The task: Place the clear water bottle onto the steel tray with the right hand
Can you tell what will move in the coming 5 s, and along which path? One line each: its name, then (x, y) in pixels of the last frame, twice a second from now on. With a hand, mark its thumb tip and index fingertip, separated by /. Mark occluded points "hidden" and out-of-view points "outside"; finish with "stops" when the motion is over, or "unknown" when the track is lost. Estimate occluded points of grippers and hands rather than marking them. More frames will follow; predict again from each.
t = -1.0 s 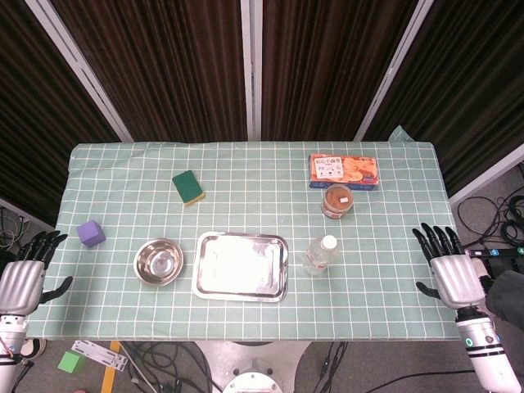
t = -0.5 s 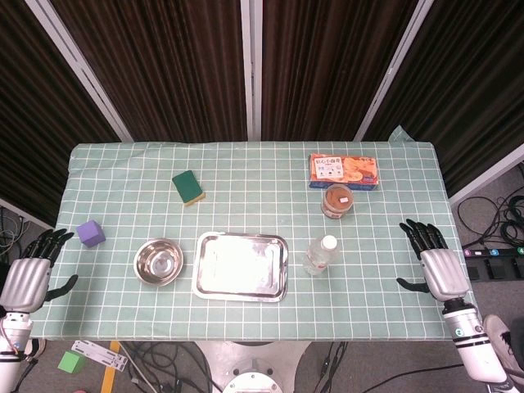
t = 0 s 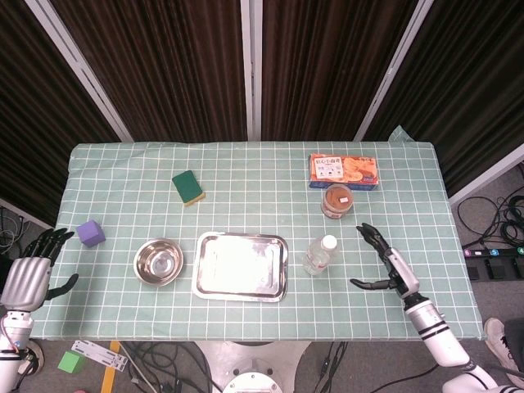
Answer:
clear water bottle: (320, 255) (318, 254) (320, 254) (319, 251) (316, 243) (314, 236) (304, 235) (276, 236) (273, 241) (264, 247) (252, 255)
left robot hand: (78, 274)/(74, 233) (73, 274)/(70, 232) (71, 275)/(67, 233) (72, 275)/(67, 233) (72, 275)/(67, 233) (74, 275)/(69, 233) (74, 276)/(70, 234) (72, 277)/(68, 234) (69, 277)/(65, 235) (67, 278)/(62, 235) (65, 278)/(60, 236)
right robot hand: (350, 280)/(356, 227) (309, 278)/(309, 225) (305, 267)/(303, 243) (305, 257)/(307, 243) (300, 249)/(302, 234) (297, 243)/(300, 227) (285, 243)/(288, 226) (259, 245)/(262, 227) (256, 249)/(258, 231) (247, 254)/(250, 234) (234, 261)/(237, 237)

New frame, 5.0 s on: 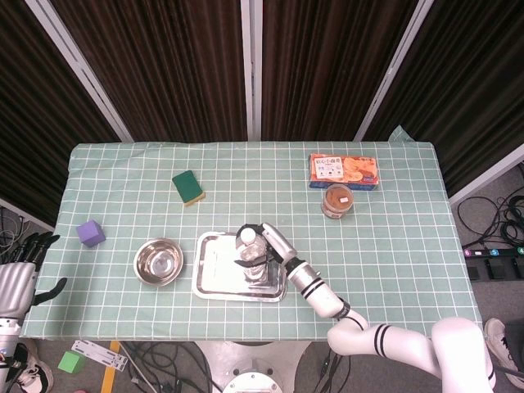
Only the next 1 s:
right robot hand: (234, 261)/(237, 237) (239, 274)/(230, 237) (300, 268)/(284, 215)

